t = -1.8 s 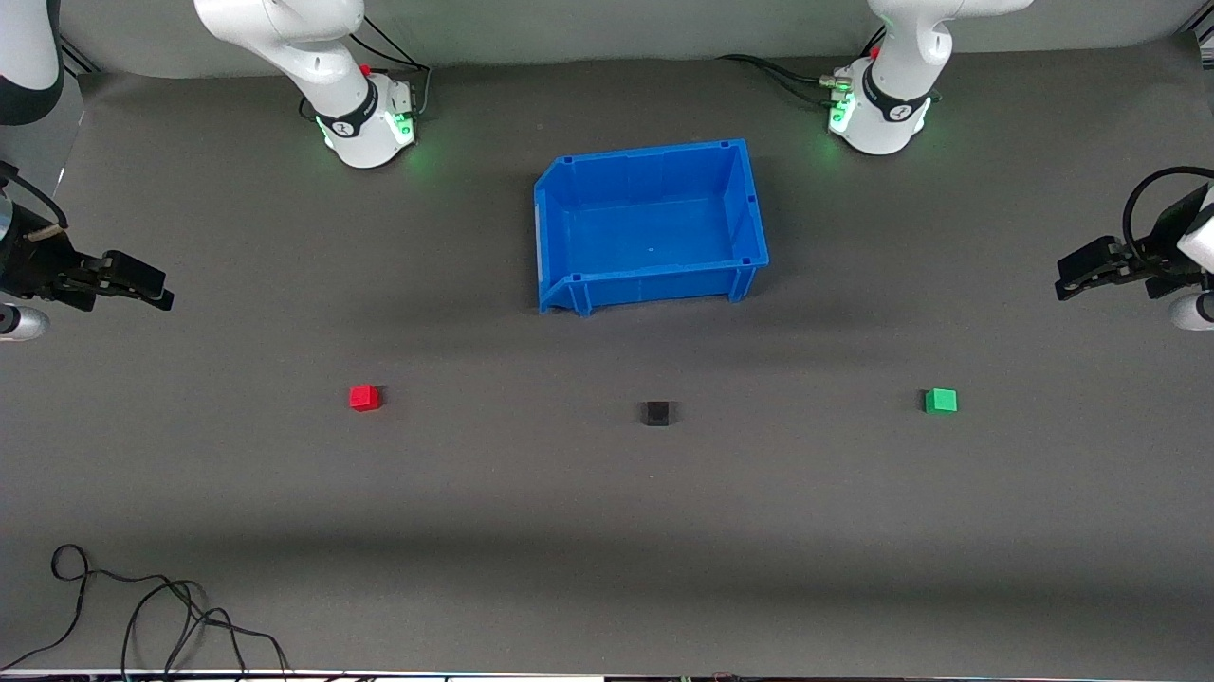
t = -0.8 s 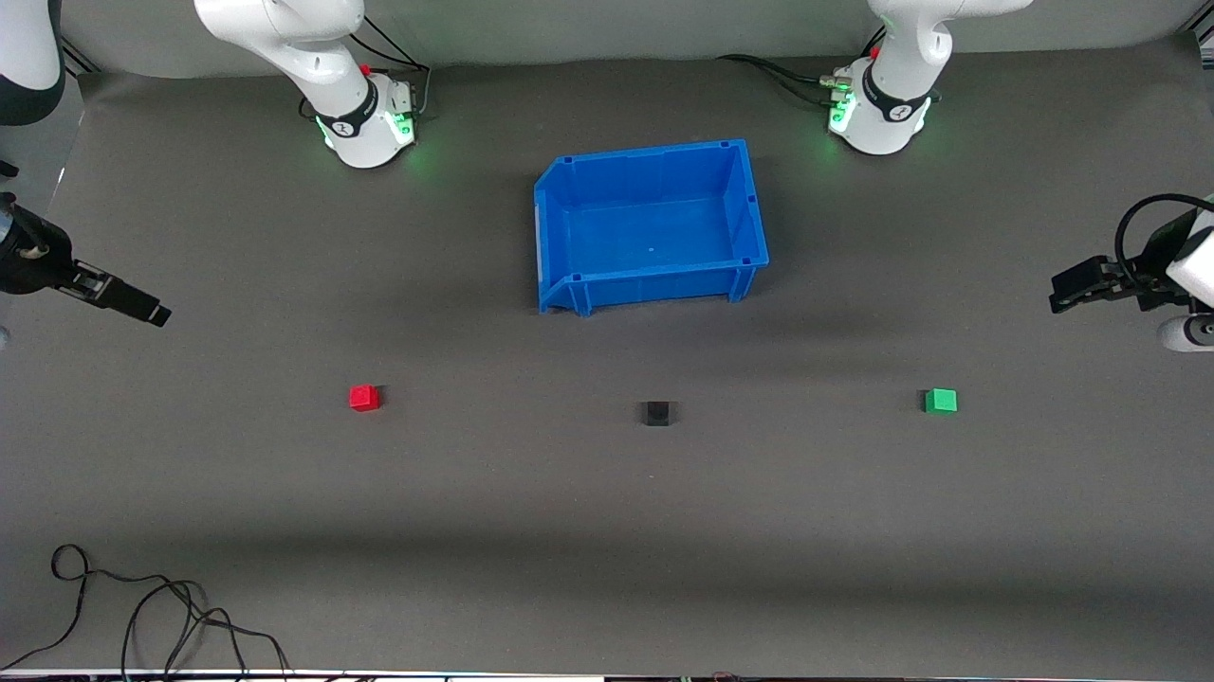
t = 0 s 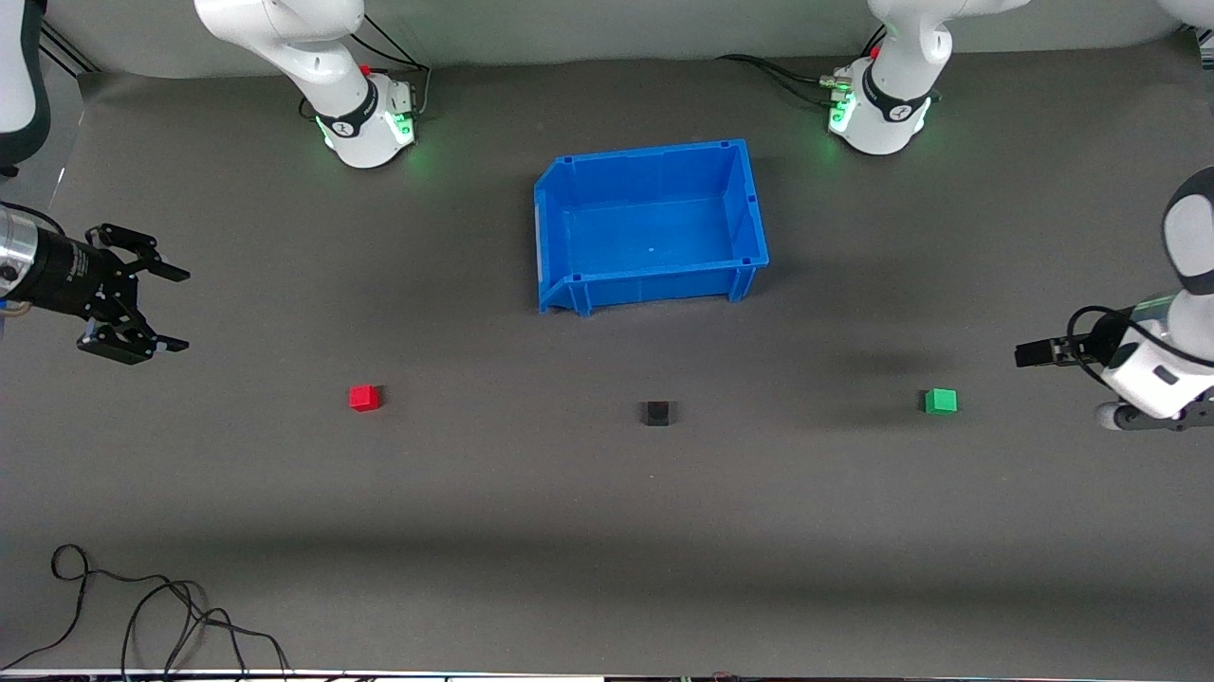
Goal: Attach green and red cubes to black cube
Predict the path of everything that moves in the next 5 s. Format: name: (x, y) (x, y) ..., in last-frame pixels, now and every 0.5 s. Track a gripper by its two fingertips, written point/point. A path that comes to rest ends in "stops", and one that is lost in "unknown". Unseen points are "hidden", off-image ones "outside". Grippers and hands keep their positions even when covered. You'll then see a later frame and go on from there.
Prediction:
red cube: (364, 398) (364, 398) (364, 398) (364, 398) (364, 398) (362, 401) (359, 408) (366, 413) (410, 413) (454, 413) (504, 413)
green cube: (941, 402) (941, 402) (941, 402) (941, 402) (941, 402) (940, 402) (940, 402) (932, 404) (898, 413) (864, 423) (823, 429)
robot's left gripper: (1019, 359)/(1086, 353) (978, 374)/(1038, 370) (934, 398)/(985, 396) (914, 401)/(963, 400) (921, 401)/(967, 400) (919, 409)/(962, 409) (921, 413)/(955, 413) (922, 410)/(949, 410) (931, 420)/(952, 418) (893, 440)/(909, 427) (818, 441)/(826, 421)
robot's right gripper: (187, 281)/(185, 345) (249, 312)/(240, 371) (305, 339)/(298, 391) (337, 365)/(331, 412) (363, 375)/(359, 421) (368, 389)/(366, 409) (364, 396)/(362, 416) (363, 404)/(361, 425) (365, 407)/(363, 427) (434, 410)/(433, 432) (516, 404)/(516, 426)

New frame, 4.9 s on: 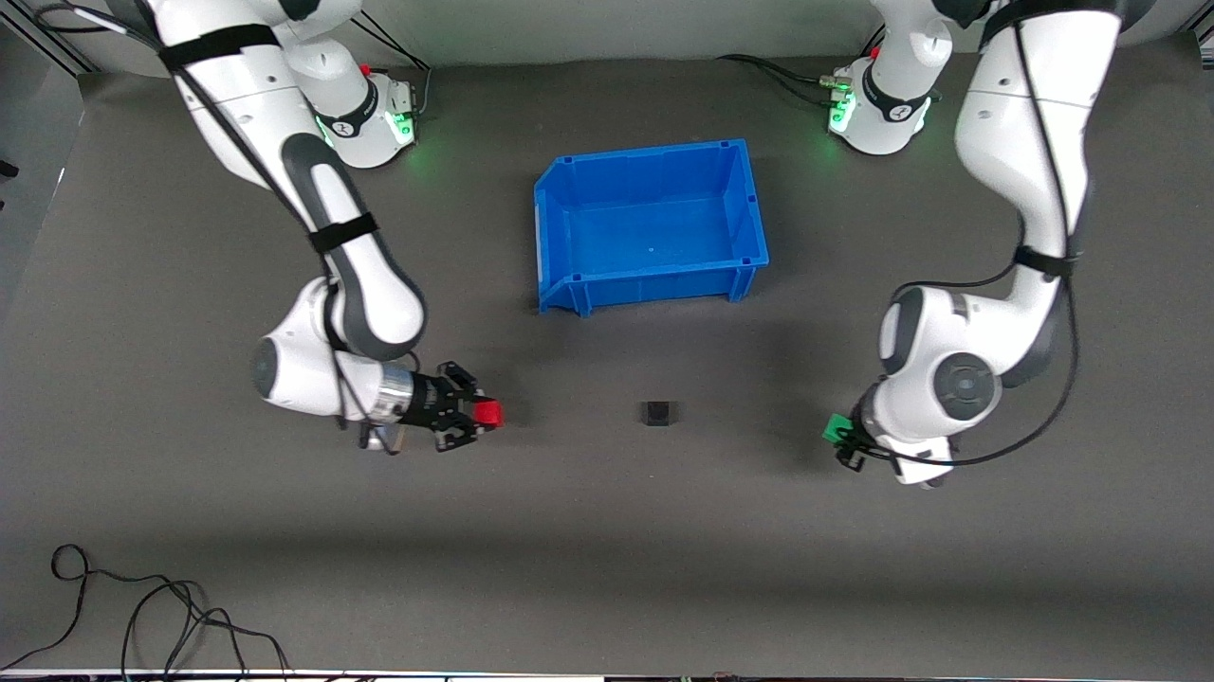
red cube: (488, 413) (554, 414) (605, 416) (626, 418) (634, 416) stops
green cube: (838, 430) (778, 425) (725, 418) (696, 409) (685, 409) stops
robot's left gripper: (838, 446)/(846, 426) (772, 438)/(773, 416) (724, 431)/(722, 409) (702, 424)/(701, 404) (687, 422)/(686, 401) (687, 430)/(685, 398) (722, 447)/(721, 397) (804, 437)/(817, 382) (907, 398)/(942, 348) (1051, 331)/(1112, 297) (1075, 297)/(1153, 287)
robot's right gripper: (493, 405)/(493, 427) (574, 403)/(573, 424) (609, 410)/(607, 431) (631, 410)/(629, 431) (640, 406)/(638, 427) (640, 404)/(638, 429) (632, 402)/(629, 451) (557, 400)/(564, 453) (411, 370)/(440, 421) (296, 332)/(340, 375) (192, 298)/(252, 327)

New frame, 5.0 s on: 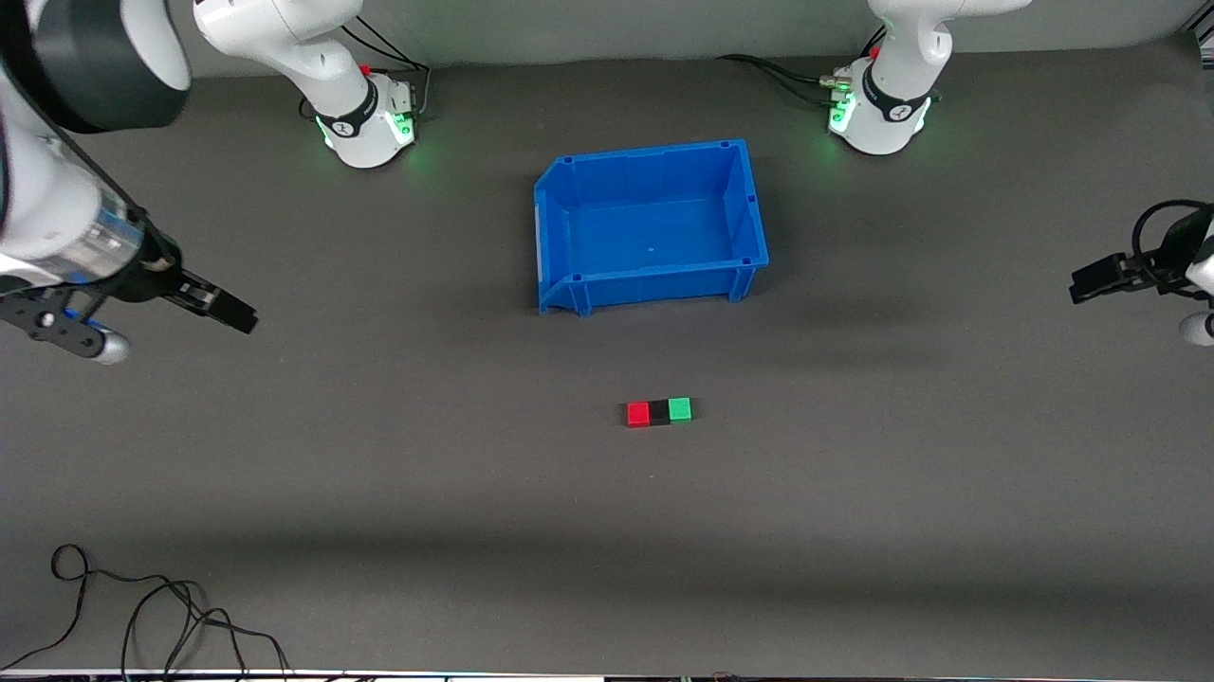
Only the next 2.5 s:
robot's left gripper: (1075, 296)/(1155, 287) (1055, 283)/(1138, 280) (1052, 270)/(1136, 270) (1058, 273)/(1141, 271) (1044, 275)/(1126, 274) (1047, 274)/(1128, 274)
robot's right gripper: (189, 298)/(249, 325) (117, 301)/(184, 314) (100, 303)/(172, 307) (91, 294)/(164, 297) (97, 291)/(168, 292) (100, 290)/(171, 291)

